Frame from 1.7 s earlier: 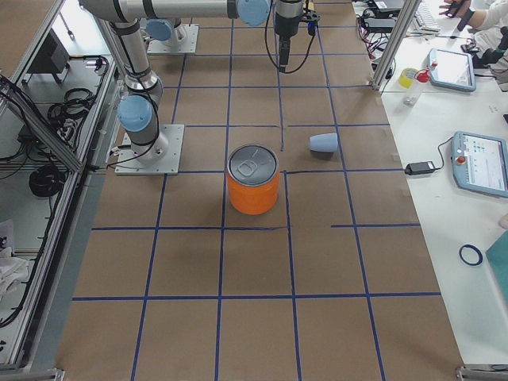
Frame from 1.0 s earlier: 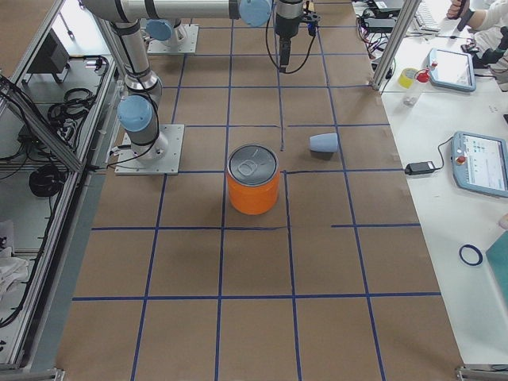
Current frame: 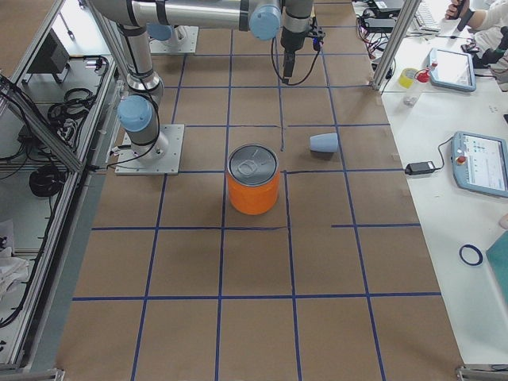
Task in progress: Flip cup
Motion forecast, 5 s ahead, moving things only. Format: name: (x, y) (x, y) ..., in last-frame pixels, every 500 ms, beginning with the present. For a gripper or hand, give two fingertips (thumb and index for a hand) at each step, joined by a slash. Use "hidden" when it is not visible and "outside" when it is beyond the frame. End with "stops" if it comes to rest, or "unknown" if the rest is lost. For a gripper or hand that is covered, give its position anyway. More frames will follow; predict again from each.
light blue cup: (324, 143) (324, 143) (324, 143) (324, 143) (324, 143) (324, 143) (324, 143) (324, 143) (324, 143) (323, 135) (320, 112)
human hand on the left: (452, 6)/(451, 2) (450, 5)/(448, 2) (448, 4)/(445, 2) (448, 4)/(444, 2) (449, 4)/(445, 2) (452, 7)/(447, 7) (454, 11)/(450, 12) (457, 15)/(453, 18) (460, 11)/(456, 10) (462, 6)/(459, 2) outside
robot's right gripper: (286, 69)/(285, 85) (297, 99)/(295, 114) (313, 116)/(311, 131) (315, 126)/(314, 141) (315, 129)/(314, 144) (315, 132)/(315, 147) (318, 135)/(318, 150) (320, 133)/(320, 148) (322, 133)/(322, 149) (326, 139)/(326, 153) (328, 132)/(329, 144)

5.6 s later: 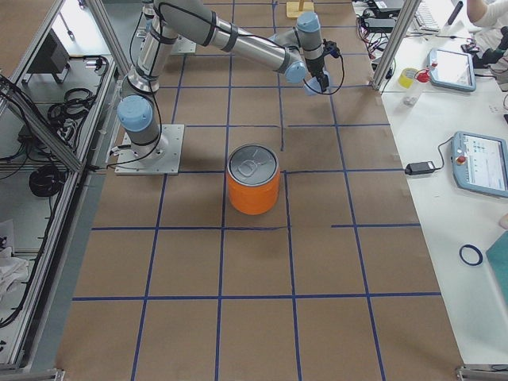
light blue cup: (316, 84) (310, 77) (303, 69) (298, 66) (294, 68) (293, 68) (292, 68) (292, 68) hidden hidden hidden
robot's right gripper: (316, 82)/(324, 91) (300, 63)/(314, 65) (295, 65)/(309, 59) (291, 69)/(305, 63) (288, 71)/(302, 66) (285, 70)/(299, 66) (283, 65)/(300, 60) (293, 67)/(313, 66) (313, 84)/(327, 95) (312, 90)/(312, 106) (300, 85)/(298, 100)

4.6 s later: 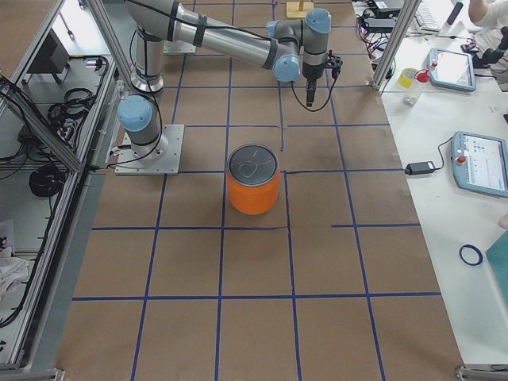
robot's left gripper: outside outside outside outside outside outside (280, 10)/(281, 18) (287, 35)/(289, 40) (286, 48)/(291, 48) (288, 56)/(291, 54) (291, 60)/(293, 57)
robot's right gripper: (310, 90)/(309, 106) (294, 82)/(292, 97) (279, 62)/(276, 77) (275, 55)/(271, 71) (274, 53)/(270, 69) (274, 54)/(270, 70) (274, 55)/(270, 71) (274, 56)/(270, 71) (274, 57)/(270, 72) (276, 59)/(271, 75) (275, 61)/(271, 76)

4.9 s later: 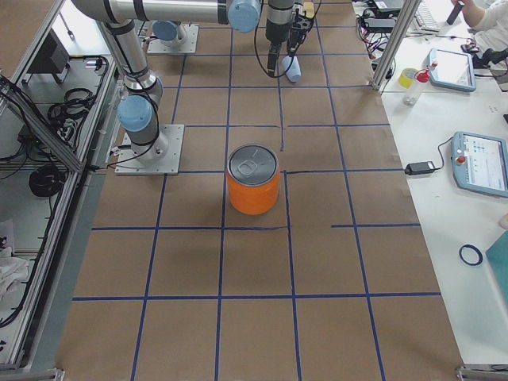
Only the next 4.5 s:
light blue cup: (292, 69) (297, 56) (301, 43) (306, 30) hidden hidden hidden hidden hidden hidden
robot's left gripper: (290, 60)/(293, 56) (293, 59)/(293, 59) (303, 46)/(303, 46) (304, 25)/(304, 25) (301, 24)/(301, 24) (299, 26)/(299, 27) (301, 15)/(300, 24) outside/(292, 3) outside outside

